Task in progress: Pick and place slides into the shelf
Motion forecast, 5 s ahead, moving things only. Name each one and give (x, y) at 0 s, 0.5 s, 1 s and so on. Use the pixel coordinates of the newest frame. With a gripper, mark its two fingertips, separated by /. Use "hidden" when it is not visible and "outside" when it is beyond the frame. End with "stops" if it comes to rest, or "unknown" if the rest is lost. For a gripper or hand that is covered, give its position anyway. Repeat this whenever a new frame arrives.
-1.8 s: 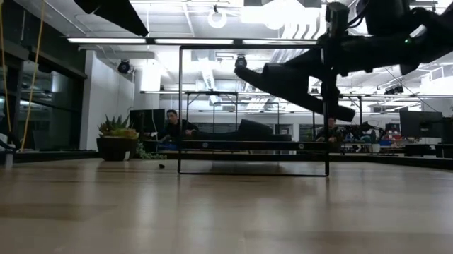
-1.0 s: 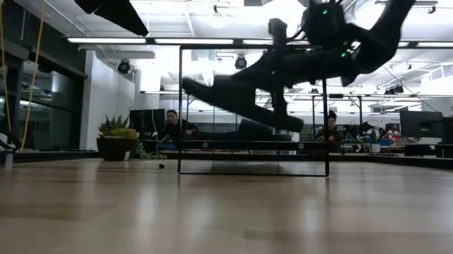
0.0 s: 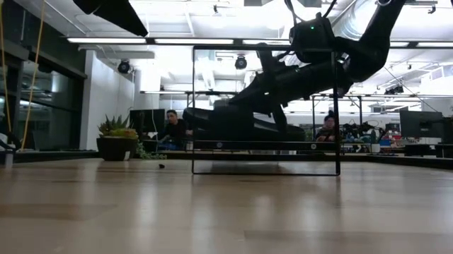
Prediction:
robot's right gripper: (231, 105)/(232, 107) (228, 100)/(234, 111) (227, 111)/(236, 120) (239, 101)/(248, 106) (246, 109)/(256, 112) (239, 101)/(244, 104) (245, 108)/(250, 106) (246, 115)/(254, 111) (237, 107)/(245, 105) (239, 116)/(244, 116) (244, 117)/(251, 114)

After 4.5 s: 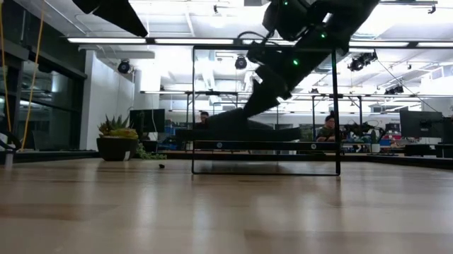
robot's right gripper: (239, 116)/(244, 116) (244, 117)/(251, 114) (248, 122)/(253, 119) (257, 100)/(263, 98) (285, 70)/(289, 73) (297, 69)/(299, 79) (364, 97)/(370, 106) (409, 67)/(416, 87) outside outside outside

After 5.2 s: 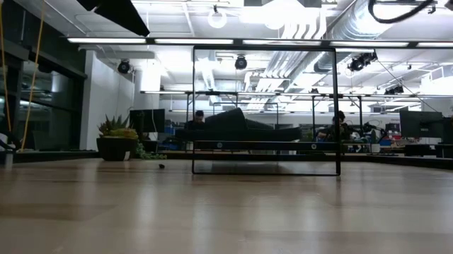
black slide sandal: hidden hidden hidden hidden hidden hidden hidden hidden (439, 95) (379, 49) (285, 6)
robot's left gripper: (145, 31)/(148, 36) (145, 31)/(149, 35) (145, 31)/(149, 35) (145, 31)/(149, 35) (145, 31)/(149, 35) (145, 32)/(149, 35) (145, 32)/(149, 35) (145, 31)/(149, 35) (145, 31)/(149, 35) (145, 32)/(148, 36) (149, 19)/(152, 23)
robot's right gripper: outside outside outside outside outside outside outside outside outside (388, 13)/(388, 13) outside

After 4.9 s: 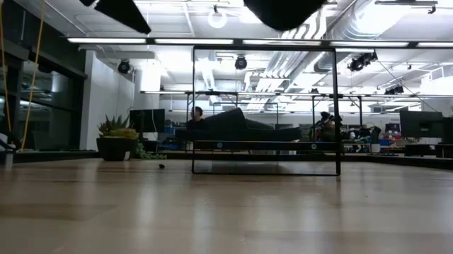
black slide sandal: (285, 6) hidden hidden hidden hidden hidden hidden hidden hidden hidden (258, 2)
robot's left gripper: (146, 30)/(149, 33) outside outside outside outside outside outside outside outside outside outside

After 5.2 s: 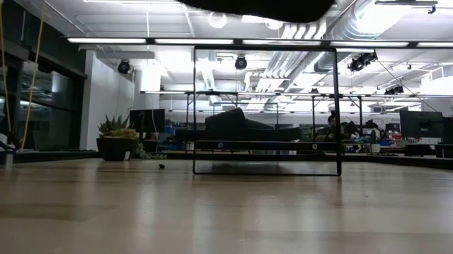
black slide sandal: (258, 2) (255, 32) (254, 52) (257, 57) (254, 68) (252, 85) (254, 107) (251, 112) (246, 119) (246, 123) (246, 124)
robot's left gripper: outside (204, 15)/(203, 16) (203, 59)/(202, 60) (203, 59)/(203, 59) (199, 78)/(199, 79) (199, 82)/(198, 82) (201, 106)/(201, 107) (196, 114)/(195, 115) (193, 126)/(192, 127) (194, 135)/(191, 139) (195, 135)/(188, 143)

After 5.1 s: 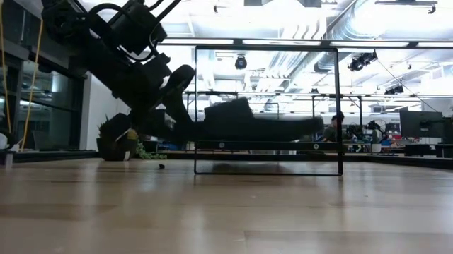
robot's left gripper: (195, 134)/(187, 144) (193, 123)/(182, 135) (177, 110)/(166, 120) (155, 53)/(141, 55) (116, 30)/(92, 11) (140, 29)/(125, 16) (159, 40)/(151, 31) (134, 27)/(123, 16) (132, 31)/(121, 21) (127, 38)/(116, 28) (120, 38)/(108, 28)

